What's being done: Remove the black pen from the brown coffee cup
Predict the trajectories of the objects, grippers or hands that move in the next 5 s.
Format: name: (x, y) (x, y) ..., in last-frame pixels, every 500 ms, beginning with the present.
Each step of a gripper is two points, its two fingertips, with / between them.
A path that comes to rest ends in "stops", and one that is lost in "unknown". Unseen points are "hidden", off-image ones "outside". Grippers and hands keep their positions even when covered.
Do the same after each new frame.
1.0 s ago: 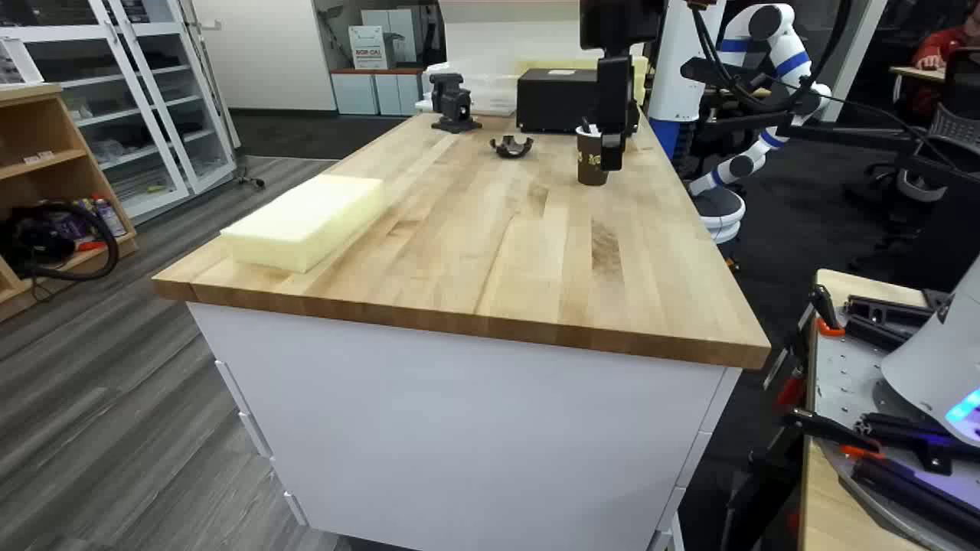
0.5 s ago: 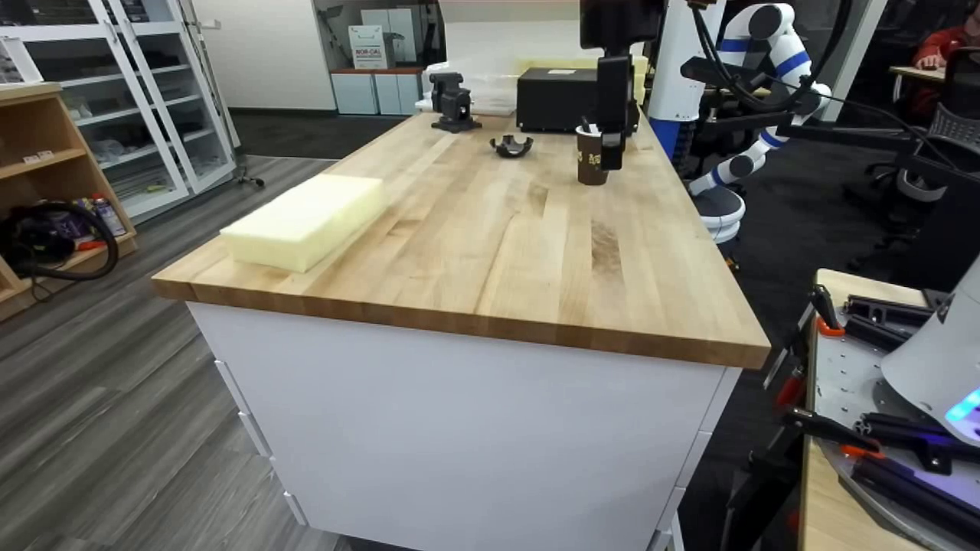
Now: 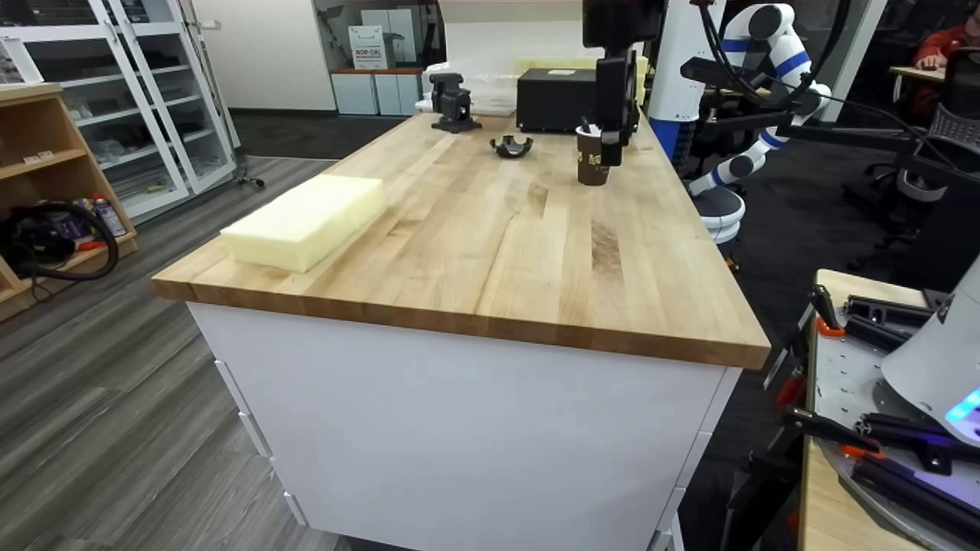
black pen with grey barrel: (591, 148) (591, 148) (591, 148) (591, 148) (591, 148) (591, 148) (591, 148) (591, 148) (591, 145) (597, 136) (603, 115)
gripper: (617, 147)/(610, 165) (653, 95)/(631, 117) (650, 71)/(622, 89) (645, 56)/(616, 71) (613, 51)/(585, 61) (588, 83)/(560, 89) (587, 115)/(559, 121) (587, 124)/(569, 128) (586, 124)/(582, 124) (593, 120)/(589, 121) (598, 96)/(594, 97)

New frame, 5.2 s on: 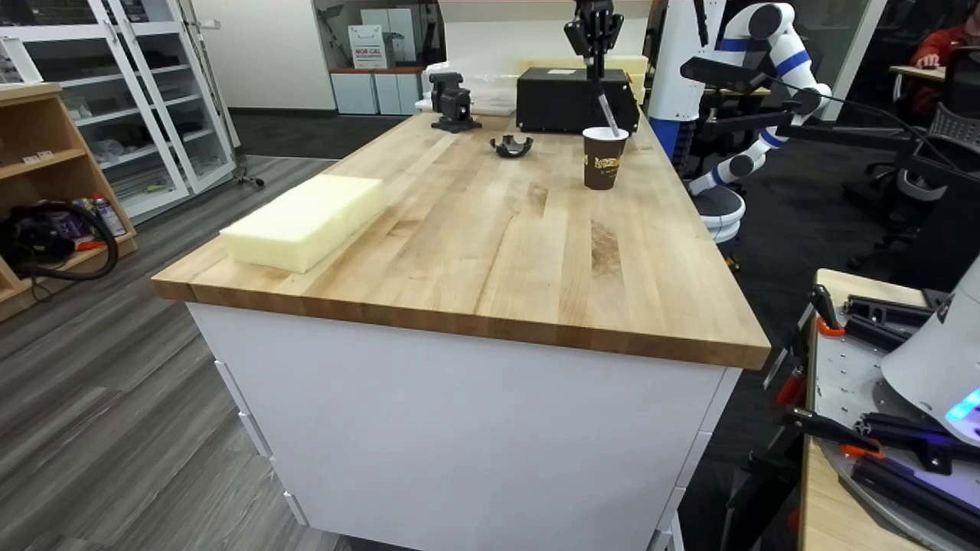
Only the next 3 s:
black pen with grey barrel: (605, 106) (565, 115) (525, 124) (511, 207) (504, 255) stops
gripper: (598, 80)/(594, 81) (567, 37)/(563, 39) (517, 89)/(513, 90) (514, 174)/(509, 178) (555, 168)/(533, 190) (596, 139)/(557, 174) (595, 144)/(557, 178)

